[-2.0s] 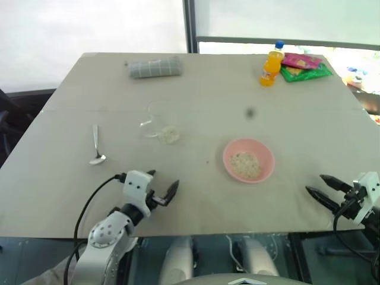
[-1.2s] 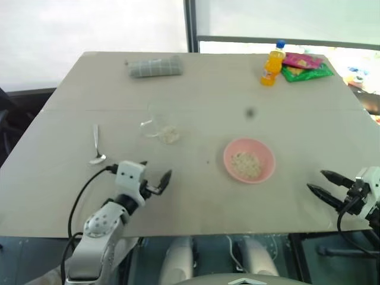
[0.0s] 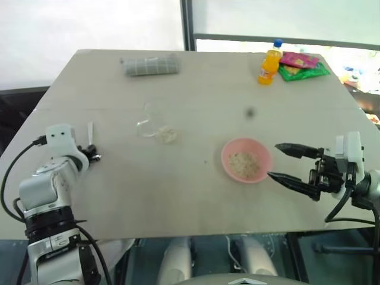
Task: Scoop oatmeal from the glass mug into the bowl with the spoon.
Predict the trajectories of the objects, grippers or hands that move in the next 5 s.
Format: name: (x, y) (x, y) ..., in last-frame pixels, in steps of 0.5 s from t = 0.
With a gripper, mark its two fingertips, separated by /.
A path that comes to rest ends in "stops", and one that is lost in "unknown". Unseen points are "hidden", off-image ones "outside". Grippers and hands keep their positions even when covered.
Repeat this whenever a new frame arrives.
metal spoon: (92, 144) (76, 78) (118, 37) (155, 51) (191, 65) (216, 75) (217, 76) (217, 78) (219, 79) (226, 79) (247, 80)
left gripper: (80, 146)/(93, 147) (71, 82)/(79, 82) (114, 39)/(119, 38) (149, 55)/(153, 56) (183, 72)/(187, 73) (206, 80)/(209, 83) (206, 81)/(209, 83) (207, 81)/(210, 83) (208, 81)/(212, 84) (211, 80)/(219, 88) (196, 83)/(212, 96)
right gripper: (267, 173)/(275, 146) (270, 143)/(280, 119) (267, 103)/(281, 85) (255, 90)/(270, 77) (243, 78)/(259, 69) (230, 68)/(246, 64) (231, 67)/(243, 63) (233, 66)/(240, 63) (235, 66)/(238, 62) (241, 64)/(243, 60) (268, 64)/(269, 60)

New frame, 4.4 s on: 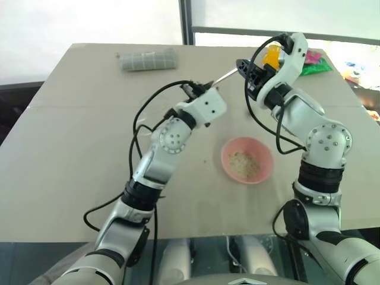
metal spoon: (222, 78) (240, 80) (275, 77) (285, 76) (283, 80) (274, 85) (240, 86) (225, 100) (224, 111) (233, 113) (250, 109)
glass mug: (160, 121) (160, 121) (160, 121) (160, 121) (162, 121) (163, 120) (191, 116) (206, 117) (213, 120) (218, 121) (223, 124)
left gripper: (213, 81)/(218, 88) (207, 76)/(222, 91) (152, 113)/(172, 116) (124, 130)/(147, 129) (126, 125)/(143, 124) (138, 116)/(144, 116) (174, 107)/(178, 108) (192, 102)/(195, 104) (200, 101)/(204, 104) (206, 101)/(209, 105) (212, 103)/(215, 106)
right gripper: (236, 64)/(239, 61) (260, 64)/(262, 60) (297, 63)/(299, 59) (308, 63)/(310, 58) (307, 66)/(308, 62) (300, 71)/(301, 67) (265, 65)/(266, 61) (236, 82)/(237, 78) (230, 95)/(232, 92) (246, 96)/(247, 94) (269, 94)/(269, 91)

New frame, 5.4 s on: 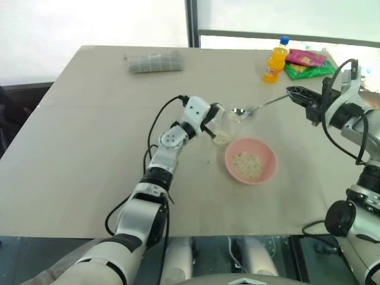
metal spoon: (263, 105) (265, 106) (267, 103) (276, 106) (274, 122) (269, 138) (261, 136) (253, 116) (245, 84) (233, 104) (220, 118)
glass mug: (227, 125) (226, 125) (225, 125) (221, 124) (218, 124) stops
left gripper: (216, 104)/(219, 107) (216, 104)/(219, 108) (214, 105)/(217, 109) (210, 105)/(213, 109) (206, 105)/(209, 109) (204, 105)/(207, 109) (202, 106)/(205, 110) (201, 107)/(205, 111) (201, 107)/(204, 112) (198, 110)/(204, 117) (194, 113)/(204, 123)
right gripper: (287, 92)/(287, 88) (290, 95)/(290, 91) (294, 93)/(295, 89) (305, 96)/(306, 92) (302, 111)/(303, 107) (291, 123)/(291, 118) (270, 118)/(272, 114) (265, 95)/(267, 91) (270, 59)/(271, 55) (256, 75)/(261, 72) (246, 80)/(256, 78)

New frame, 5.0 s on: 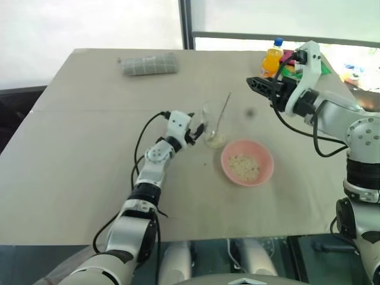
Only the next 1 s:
metal spoon: (220, 118) (221, 127) (218, 126)
left gripper: (194, 113)/(204, 123) (187, 121)/(200, 130) (160, 153)/(181, 164)
right gripper: (246, 80)/(256, 78) (258, 89)/(268, 87) (284, 160)/(299, 149)

